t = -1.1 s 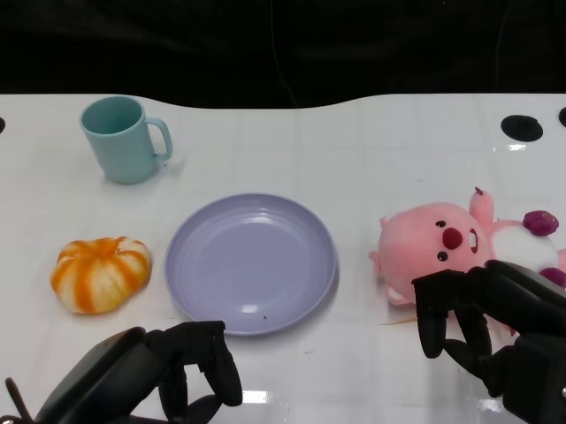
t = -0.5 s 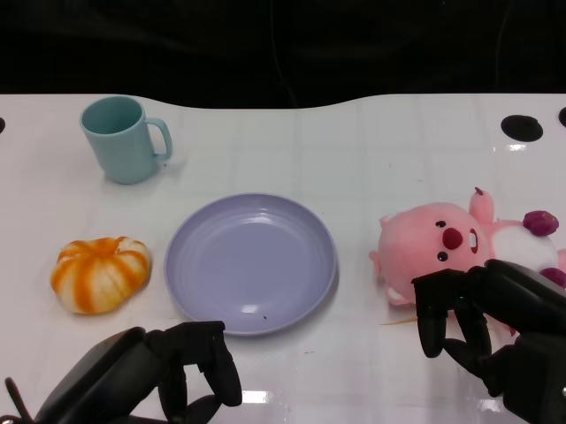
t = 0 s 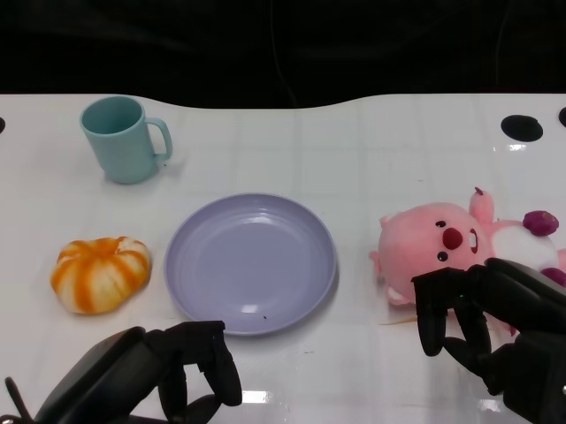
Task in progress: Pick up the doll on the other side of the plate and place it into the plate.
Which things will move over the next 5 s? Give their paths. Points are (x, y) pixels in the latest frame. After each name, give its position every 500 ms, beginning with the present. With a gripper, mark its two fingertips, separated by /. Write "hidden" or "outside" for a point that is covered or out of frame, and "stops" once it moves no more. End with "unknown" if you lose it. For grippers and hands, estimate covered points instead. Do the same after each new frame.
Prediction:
pink plush doll: (467, 254) (467, 254) (467, 254) (467, 254) (467, 254) (465, 248) (460, 244) (449, 241) (426, 226) (402, 210) (326, 199)
left gripper: (218, 397)/(234, 403) (217, 397)/(233, 403) (218, 397)/(234, 402) (220, 395)/(237, 402) (221, 398)/(238, 404) (223, 398)/(240, 405) (225, 398)/(241, 404) (225, 397)/(241, 403) (225, 396)/(241, 402) (225, 395)/(241, 401) (232, 398)/(249, 404)
right gripper: (445, 340)/(432, 353) (433, 327)/(401, 287) (434, 309)/(391, 225) (450, 289)/(410, 184) (446, 282)/(410, 198) (431, 266)/(405, 196) (420, 259)/(401, 198) (407, 260)/(390, 202) (387, 251)/(370, 187) (366, 242)/(350, 173) (295, 233)/(273, 160)

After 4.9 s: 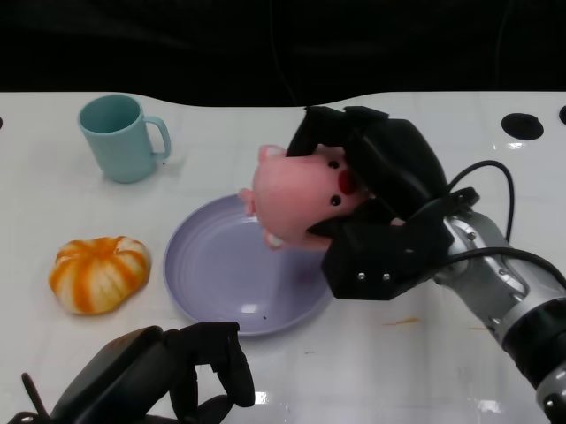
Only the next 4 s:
pink plush doll: (340, 196) (272, 209) (264, 237) (256, 231) (259, 238) stops
left gripper: (230, 397)/(247, 404) (241, 400)/(258, 406) (245, 399)/(263, 406) (244, 398)/(262, 406) (242, 396)/(260, 404) (240, 394)/(258, 402) (237, 393)/(255, 401) (233, 393)/(252, 401) (228, 392)/(247, 400)
right gripper: (307, 231)/(287, 157) (246, 241)/(217, 171) (241, 254)/(198, 188) (235, 254)/(192, 161) (253, 257)/(205, 154) (304, 271)/(255, 166) (367, 283)/(326, 226) (413, 301)/(385, 290) (451, 326)/(438, 342)

